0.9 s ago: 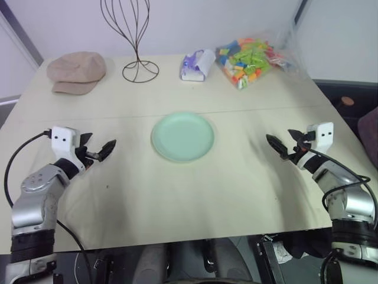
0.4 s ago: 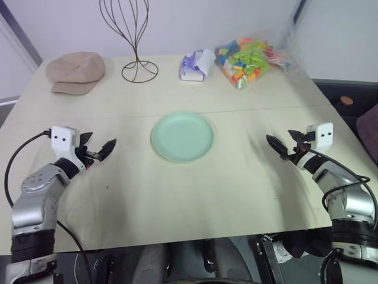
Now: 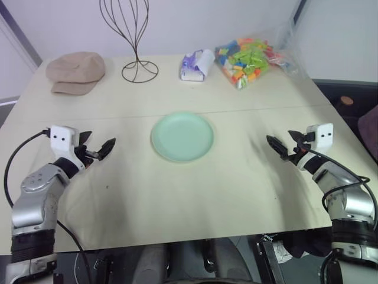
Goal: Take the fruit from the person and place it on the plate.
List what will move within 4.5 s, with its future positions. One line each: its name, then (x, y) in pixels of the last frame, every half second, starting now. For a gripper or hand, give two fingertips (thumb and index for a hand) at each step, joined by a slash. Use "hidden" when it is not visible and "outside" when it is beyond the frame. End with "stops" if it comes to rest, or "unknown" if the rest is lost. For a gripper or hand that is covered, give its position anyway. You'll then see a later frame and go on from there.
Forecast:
orange fruit: hidden hidden hidden (222, 67) (224, 65) (226, 61) (229, 59) (233, 58) (209, 109) (191, 126)
left gripper: (92, 131)/(116, 138) (92, 130)/(116, 137) (91, 131)/(115, 138) (90, 131)/(114, 138) (105, 106)/(123, 119) (118, 97)/(134, 111) (117, 99)/(134, 112) (116, 105)/(134, 118) (114, 115)/(132, 130) (115, 129)/(132, 144)
right gripper: (266, 135)/(288, 130) (266, 135)/(288, 130) (267, 135)/(288, 130) (267, 134)/(288, 130) (270, 134)/(291, 130) (260, 71)/(279, 69) (231, 64)/(246, 59) (219, 59)/(236, 50) (196, 114)/(210, 103) (178, 131)/(193, 117)
person's hand: outside outside outside (217, 47)/(199, 70) (219, 44)/(200, 68) (221, 40)/(201, 66) (225, 37)/(201, 64) (232, 35)/(203, 64) (228, 44)/(226, 52) (343, 96)/(350, 105)

